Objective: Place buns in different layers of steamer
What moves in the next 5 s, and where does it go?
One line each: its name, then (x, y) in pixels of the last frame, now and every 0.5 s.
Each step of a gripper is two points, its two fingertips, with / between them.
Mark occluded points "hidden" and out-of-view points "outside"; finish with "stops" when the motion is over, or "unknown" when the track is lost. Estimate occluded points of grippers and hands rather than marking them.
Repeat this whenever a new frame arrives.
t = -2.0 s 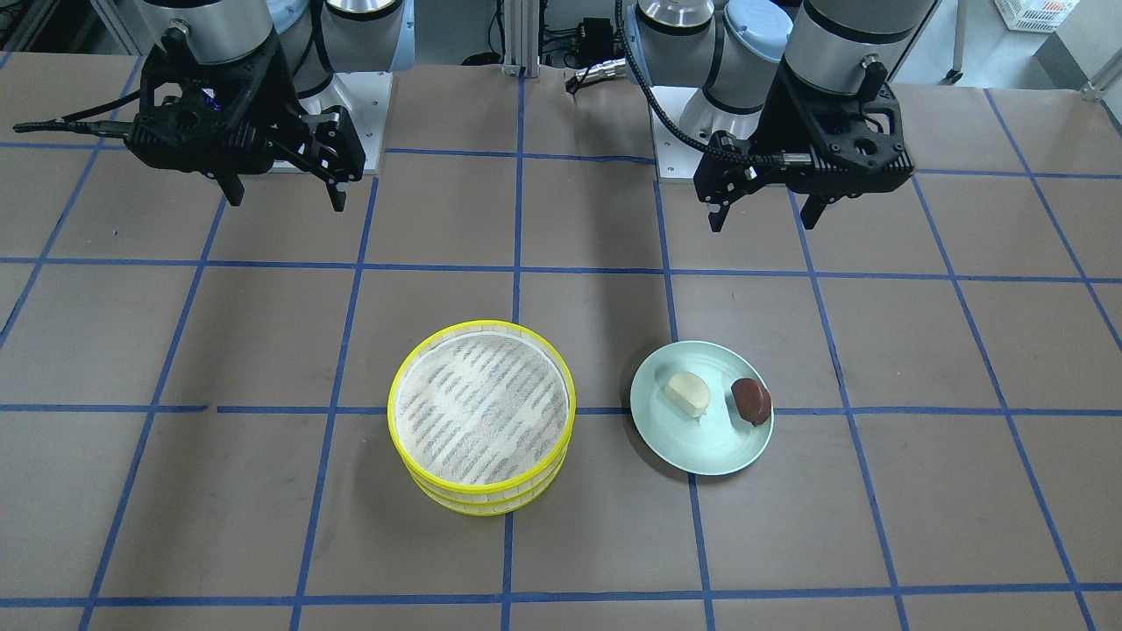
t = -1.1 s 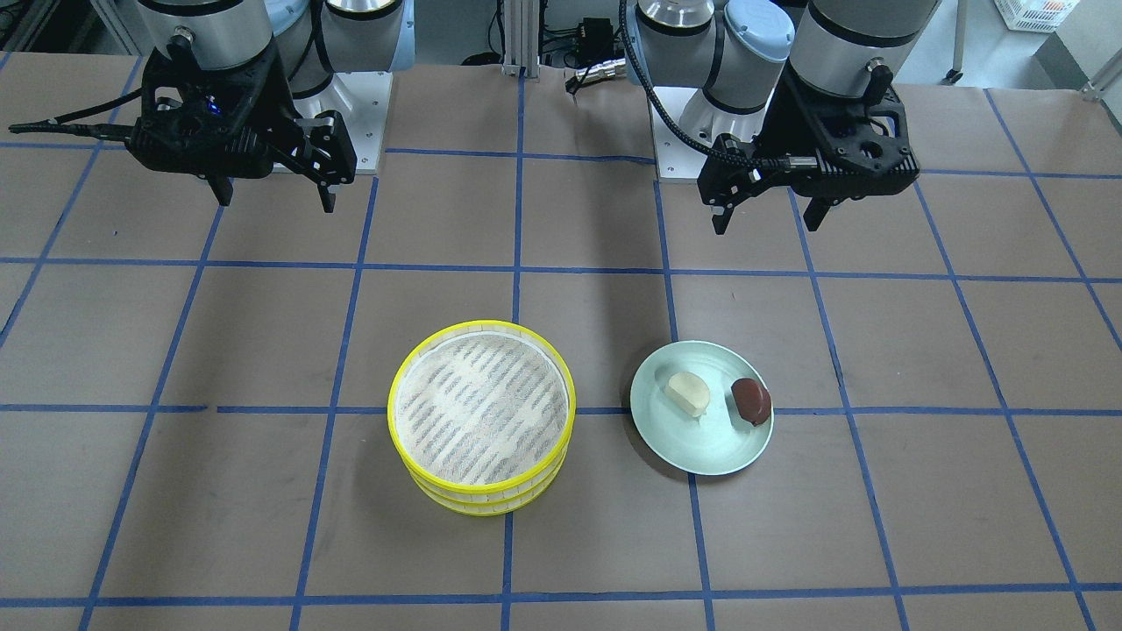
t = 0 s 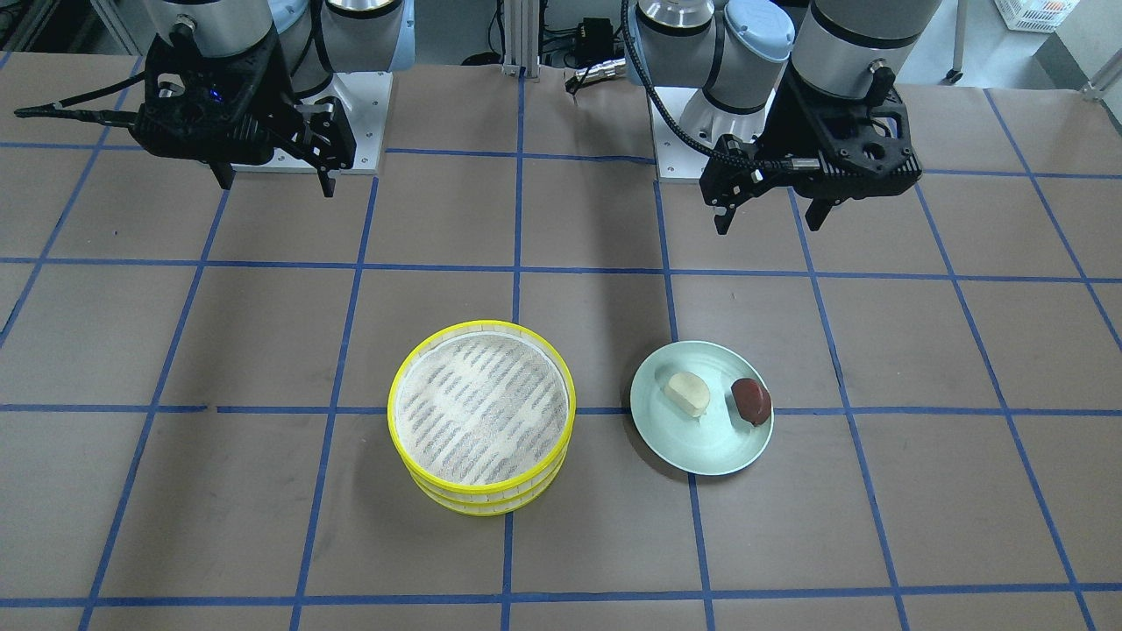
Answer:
yellow-rimmed steamer tier: (480, 410) (480, 410) (480, 410) (480, 410) (482, 407) (485, 397) (471, 375) (334, 327) (274, 311) (252, 311) (235, 310)
white bun: (687, 393) (687, 393) (687, 393) (687, 393) (687, 393) (687, 393) hidden (689, 405) (640, 406) (572, 408) (518, 412)
robot's left gripper: (798, 228)/(721, 233) (782, 270)/(709, 276) (757, 328)/(692, 343) (730, 357)/(673, 381) (711, 373)/(659, 400) (700, 372)/(650, 398) (698, 389)/(649, 413) (683, 407)/(669, 413) (660, 424)/(652, 426) (563, 426)/(557, 426) (493, 404)/(487, 403)
robot's right gripper: (326, 202)/(229, 194) (363, 239)/(275, 230) (412, 337)/(334, 329) (426, 385)/(352, 379) (418, 404)/(361, 398) (390, 391)/(384, 390) (337, 351)/(329, 350) (195, 317)/(186, 317) (152, 307)/(143, 306) (123, 306)/(114, 305) (114, 305)/(105, 304)

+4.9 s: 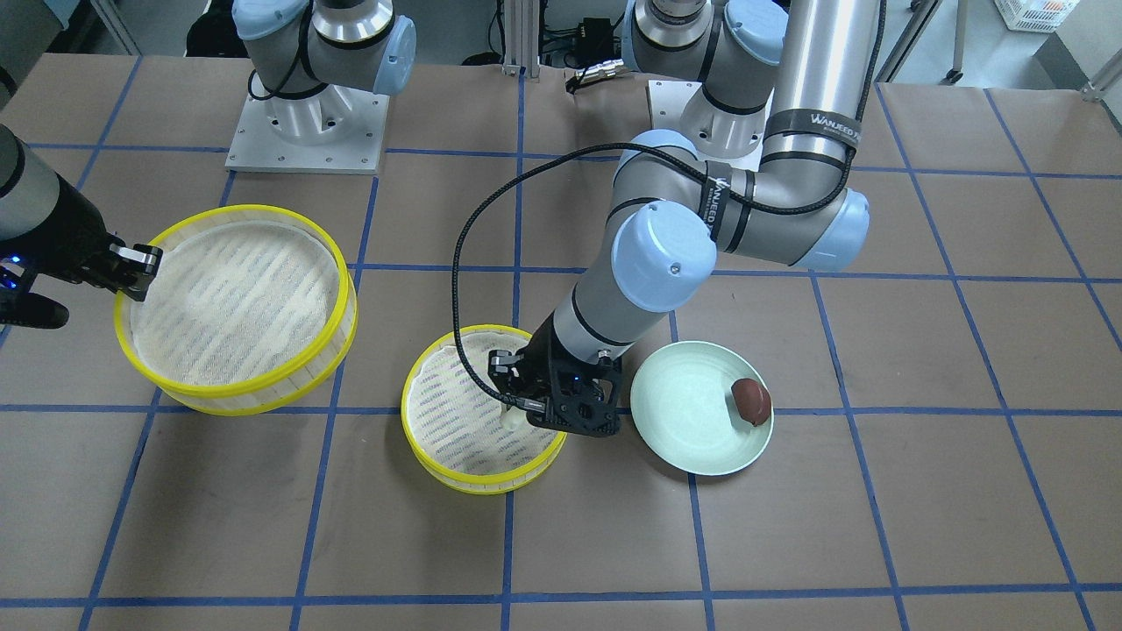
yellow-rimmed steamer tier: (235, 310) (234, 308) (233, 306) (233, 305) (250, 310) (277, 319) (315, 331) (444, 373) (462, 386) (472, 390) (477, 388)
robot's left gripper: (501, 409)/(495, 408) (505, 401)/(466, 395) (519, 395)/(453, 389) (573, 403)/(505, 405) (689, 403)/(621, 407) (774, 385)/(705, 389) (783, 385)/(720, 388) (767, 402)/(707, 406) (761, 407)/(703, 410) (750, 408)/(711, 410) (735, 411)/(727, 412)
robot's right gripper: (115, 305)/(106, 304) (114, 303)/(106, 302) (113, 300)/(104, 299) (114, 300)/(105, 299) (116, 300)/(107, 299) (145, 307)/(136, 306) (247, 332)/(239, 331) (342, 359)/(335, 358) (375, 379)/(368, 378) (391, 387)/(384, 385) (395, 386)/(388, 385)

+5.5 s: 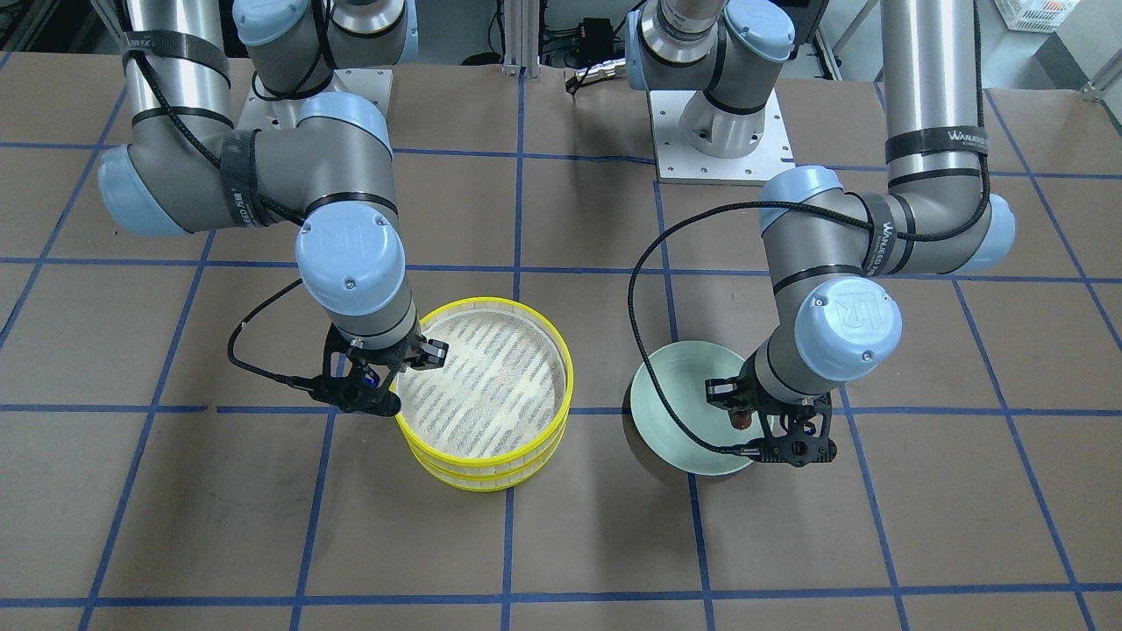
brown bun: (743, 412) (728, 408) (644, 382) (559, 356) (502, 361) (467, 371) (493, 393) (519, 414) stops
robot's left gripper: (735, 411)/(727, 412) (707, 403)/(700, 403) (630, 374)/(623, 375) (554, 354)/(547, 355) (507, 373)/(488, 374) (519, 367)/(453, 369) (556, 359)/(484, 365) (672, 343)/(597, 348) (761, 287)/(682, 291) (802, 251)/(723, 252) (805, 215)/(726, 215)
robot's right gripper: (390, 379)/(383, 378) (388, 378)/(380, 376) (386, 338)/(319, 327) (315, 272)/(223, 259) (336, 191)/(236, 178) (341, 187)/(242, 174) stops

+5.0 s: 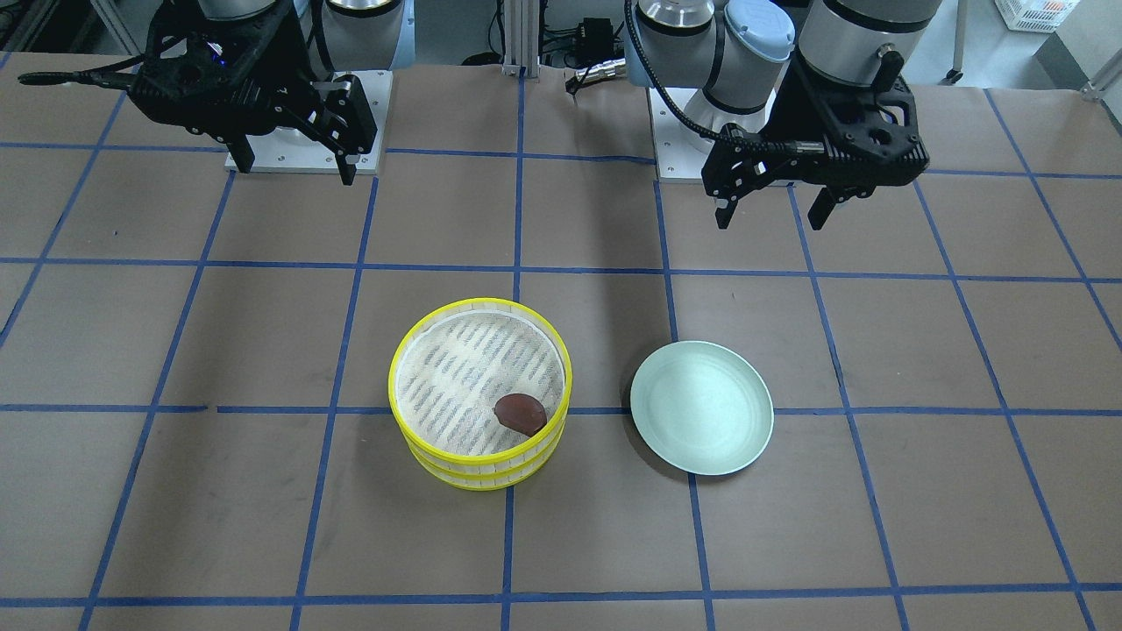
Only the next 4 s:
robot's left gripper: (807, 214)/(727, 214) (858, 218)/(778, 221) (826, 224)/(748, 221) (785, 224)/(705, 216) (797, 223)/(715, 219) stops

